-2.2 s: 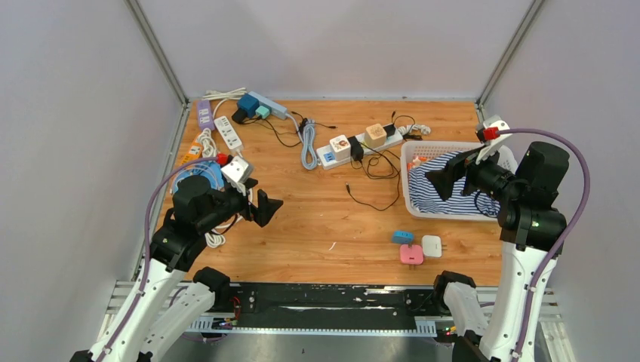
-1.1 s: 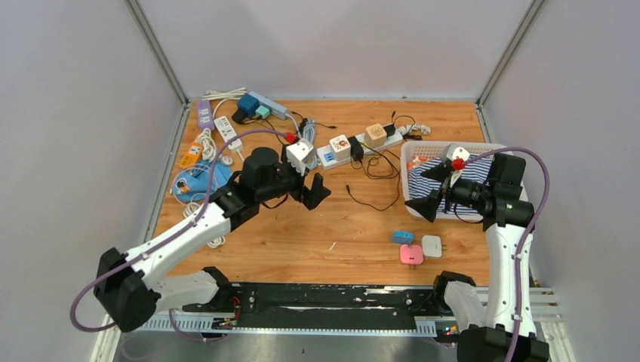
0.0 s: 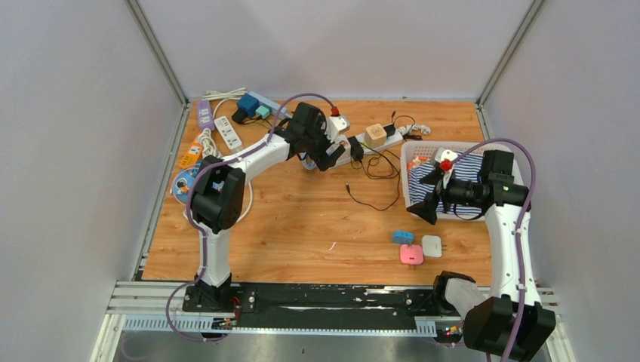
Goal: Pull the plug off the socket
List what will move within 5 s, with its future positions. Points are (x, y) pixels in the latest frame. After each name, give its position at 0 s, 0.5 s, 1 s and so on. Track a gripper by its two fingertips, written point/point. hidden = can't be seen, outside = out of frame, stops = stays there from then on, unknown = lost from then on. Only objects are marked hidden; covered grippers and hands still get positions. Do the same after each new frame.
white power strip with plugs: (360, 147) (360, 147) (360, 147) (360, 147) (361, 149) (360, 150) (354, 155) (342, 168) (327, 183) (313, 196) (311, 200)
robot's left gripper: (322, 144)/(335, 164) (324, 146)/(338, 166) (329, 141)/(344, 160) (334, 143)/(346, 157) (337, 145)/(346, 156) (336, 145)/(345, 157) (330, 151)/(339, 162) (313, 170)/(324, 180) (299, 187)/(312, 196) (286, 204)/(300, 211) (283, 209)/(299, 217)
robot's right gripper: (407, 208)/(419, 182) (407, 209)/(419, 182) (407, 209)/(419, 182) (407, 209)/(419, 182) (407, 209)/(419, 182) (407, 209)/(418, 182) (406, 209)/(418, 182) (406, 210)/(417, 182) (405, 211)/(416, 182) (391, 220)/(397, 191) (379, 231)/(381, 202)

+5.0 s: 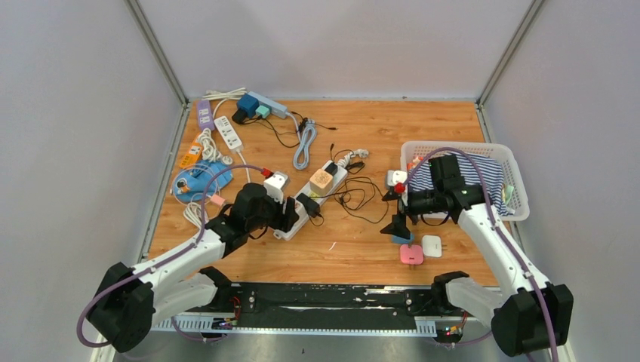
white power strip with plugs: (311, 200) (311, 200) (311, 200) (311, 200) (311, 200) (313, 201) (320, 206) stops
robot's left gripper: (284, 209)/(299, 216) (281, 206)/(300, 218) (271, 203)/(293, 215) (274, 212)/(297, 222) (278, 212)/(300, 221) (285, 212)/(299, 217) (294, 218)/(308, 225) (297, 214)/(319, 226) (264, 195)/(291, 205) (243, 200)/(272, 204) (233, 204)/(263, 204)
robot's right gripper: (380, 230)/(382, 201) (372, 239)/(371, 211) (369, 232)/(372, 209) (368, 230)/(371, 208) (366, 233)/(369, 210) (365, 234)/(367, 212) (363, 234)/(364, 211) (356, 230)/(358, 207) (326, 222)/(327, 198) (302, 228)/(316, 203) (299, 233)/(313, 209)

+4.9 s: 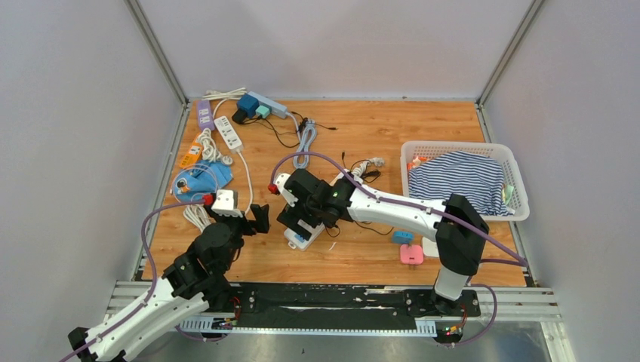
white power strip with plugs: (321, 208) (324, 203) (327, 199) (330, 194) stops
robot's left gripper: (238, 202)/(267, 203) (231, 204)/(261, 203) (238, 206)/(267, 207) (265, 214)/(291, 221) (288, 222)/(311, 229) (300, 220)/(321, 227) stops
robot's right gripper: (299, 230)/(314, 205) (302, 231)/(312, 212) (308, 225)/(315, 208) (327, 216)/(329, 198) stops

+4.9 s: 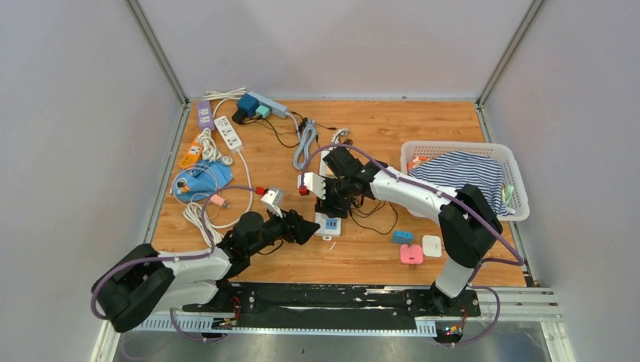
robot's left gripper: (304, 217)/(319, 224) (304, 221)/(323, 236) (302, 219)/(325, 232) (314, 207)/(337, 222) (316, 206)/(337, 219) stops
robot's right gripper: (330, 216)/(331, 199) (330, 216)/(330, 199) (326, 207)/(329, 191) (324, 204)/(329, 189) stops

